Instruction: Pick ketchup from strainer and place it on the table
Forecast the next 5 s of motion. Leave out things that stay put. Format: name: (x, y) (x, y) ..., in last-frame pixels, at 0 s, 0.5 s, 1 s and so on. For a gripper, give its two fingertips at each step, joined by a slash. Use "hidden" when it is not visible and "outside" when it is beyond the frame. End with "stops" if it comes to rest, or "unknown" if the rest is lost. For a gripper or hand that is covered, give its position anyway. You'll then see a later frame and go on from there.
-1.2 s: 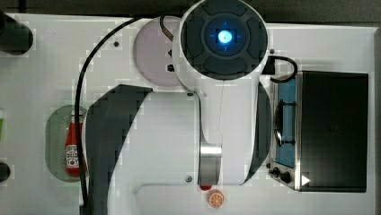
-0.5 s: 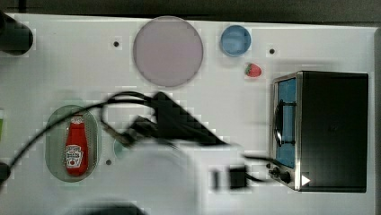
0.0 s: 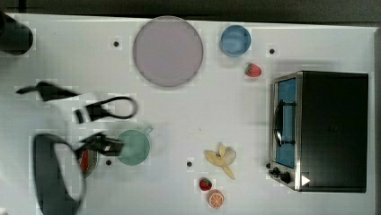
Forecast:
red ketchup bottle: (76, 145) (76, 145) (76, 145) (76, 145) (77, 144) (75, 142) (73, 137) (97, 126) (185, 116) (226, 114) (225, 118)
gripper: (112, 144)/(77, 130) (66, 150)/(33, 147) (70, 144)/(39, 143) (85, 150)/(58, 147) (89, 154)/(64, 151) (85, 152)/(67, 149) (72, 153)/(51, 147) (92, 133)/(70, 129) (187, 113)/(166, 104) (239, 128)/(222, 117) (216, 131)/(200, 123)

